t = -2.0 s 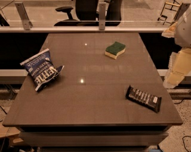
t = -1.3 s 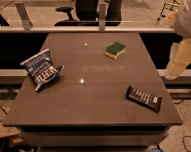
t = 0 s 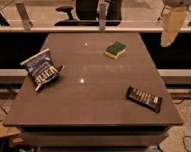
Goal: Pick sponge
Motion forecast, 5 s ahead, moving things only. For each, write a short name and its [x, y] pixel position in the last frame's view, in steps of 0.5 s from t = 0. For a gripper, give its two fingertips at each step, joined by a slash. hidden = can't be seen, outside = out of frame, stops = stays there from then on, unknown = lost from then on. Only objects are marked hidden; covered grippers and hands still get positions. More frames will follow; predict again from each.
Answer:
robot gripper: [144, 0]/[164, 45] [137, 0]/[159, 41] [133, 0]/[158, 39] [131, 0]/[158, 38] [129, 0]/[158, 38] [126, 0]/[155, 35] [118, 1]/[148, 32] [110, 7]/[140, 34] [106, 14]/[136, 38] [104, 19]/[134, 41] [105, 20]/[137, 41]

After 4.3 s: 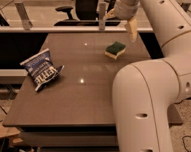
robot gripper: [104, 19]/[133, 41] [105, 20]/[136, 41] [106, 20]/[138, 40] [106, 22]/[139, 41] [104, 26]/[136, 44] [102, 29]/[134, 46] [101, 28]/[132, 46] [100, 32]/[130, 49] [98, 35]/[127, 51] [100, 38]/[127, 54] [103, 41]/[126, 56]

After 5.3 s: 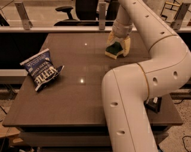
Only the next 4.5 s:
green and yellow sponge: [115, 50] [114, 49] [114, 47] [115, 42] [119, 34] [120, 24] [120, 26] [122, 31] [122, 34] [122, 35]
robot gripper: [107, 45]/[125, 56] [109, 45]/[121, 53] [109, 43]/[120, 51] [110, 38]/[121, 46] [113, 30]/[124, 39] [114, 19]/[125, 30] [114, 20]/[126, 32] [115, 25]/[128, 38] [116, 26]/[128, 40] [116, 27]/[128, 41]

